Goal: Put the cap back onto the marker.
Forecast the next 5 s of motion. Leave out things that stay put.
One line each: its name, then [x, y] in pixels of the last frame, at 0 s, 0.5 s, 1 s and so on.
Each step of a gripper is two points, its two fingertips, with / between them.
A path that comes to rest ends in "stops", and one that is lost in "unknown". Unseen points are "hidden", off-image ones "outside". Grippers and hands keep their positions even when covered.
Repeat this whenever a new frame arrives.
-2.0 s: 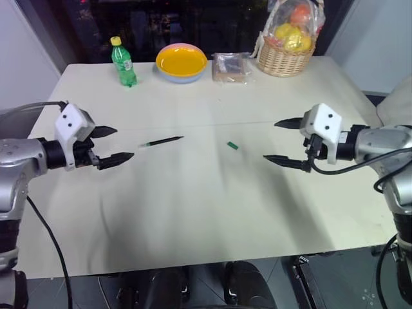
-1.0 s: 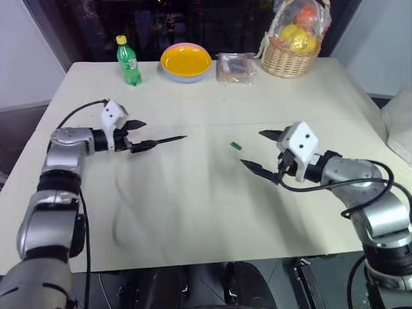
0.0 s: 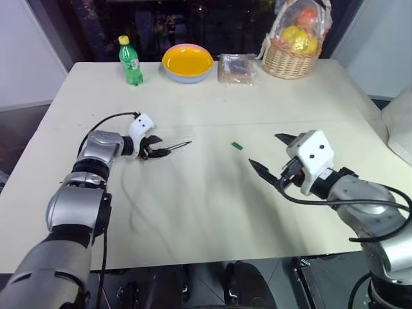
black marker: [170, 149] [169, 147] [168, 140] [166, 136] [162, 136] [163, 140] [171, 149] [180, 153] [186, 153] stops
green marker cap: [235, 145] [235, 145] [235, 145] [235, 145] [235, 145] [237, 144] [241, 140] [236, 143] [229, 151] [228, 152] [225, 150]
left gripper: [163, 140]/[171, 152] [168, 147]/[170, 150] [167, 138]/[168, 142] [165, 134]/[166, 138] [161, 135]/[162, 139] [162, 138]/[163, 142] [170, 148]/[171, 152] [179, 152]/[179, 155] [184, 151]/[184, 155] stops
right gripper: [274, 135]/[248, 158] [275, 131]/[248, 154] [264, 126]/[243, 150] [252, 125]/[235, 143] [241, 134]/[227, 149] [239, 138]/[229, 150] [239, 137]/[237, 143] [234, 141]/[233, 145] [227, 149]/[226, 154] [226, 149]/[225, 155] [223, 147]/[221, 153]

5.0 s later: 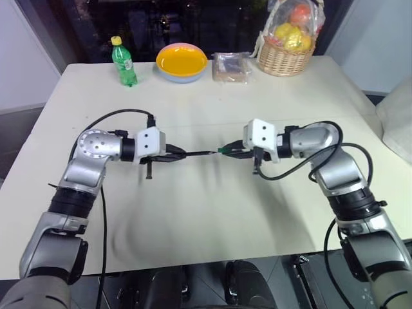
black marker: [188, 154] [189, 154] [191, 155] [191, 155] [192, 156] [192, 154] [190, 157] [178, 170] [160, 174] [148, 173] [124, 174]
green marker cap: [225, 150] [224, 152] [223, 154] [222, 155] [219, 155] [218, 154] [216, 156] [202, 163] [174, 155] [156, 153] [127, 153]
left gripper: [187, 153]/[187, 156] [187, 153]/[187, 157] [189, 154]/[189, 158] [189, 153]/[189, 157] [190, 154]/[190, 158] [191, 152]/[191, 156] [188, 156]/[188, 160] [175, 169]/[176, 173] [159, 174]/[162, 177] [147, 175]/[151, 177] [122, 176]/[127, 177]
right gripper: [223, 147]/[221, 153] [222, 149]/[221, 155] [221, 151]/[221, 157] [220, 152]/[220, 158] [216, 152]/[216, 158] [216, 151]/[216, 157] [214, 149]/[214, 160] [211, 135]/[214, 169] [231, 106]/[236, 148] [259, 80]/[267, 126] [267, 75]/[273, 121]

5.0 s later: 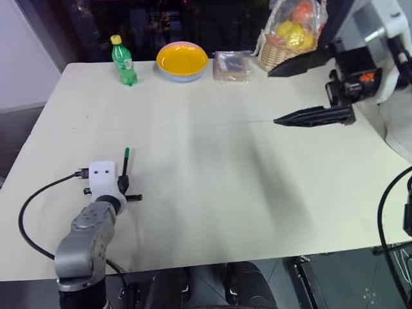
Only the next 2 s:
black marker: [124, 174] [122, 171] [132, 174] [147, 176] [155, 177]
green marker cap: [127, 153] [124, 149] [135, 153] [152, 156] [159, 156]
left gripper: [122, 176]/[127, 177] [120, 172]/[125, 172] [115, 174]/[134, 175] [105, 174]/[144, 176] [106, 176]/[147, 179]

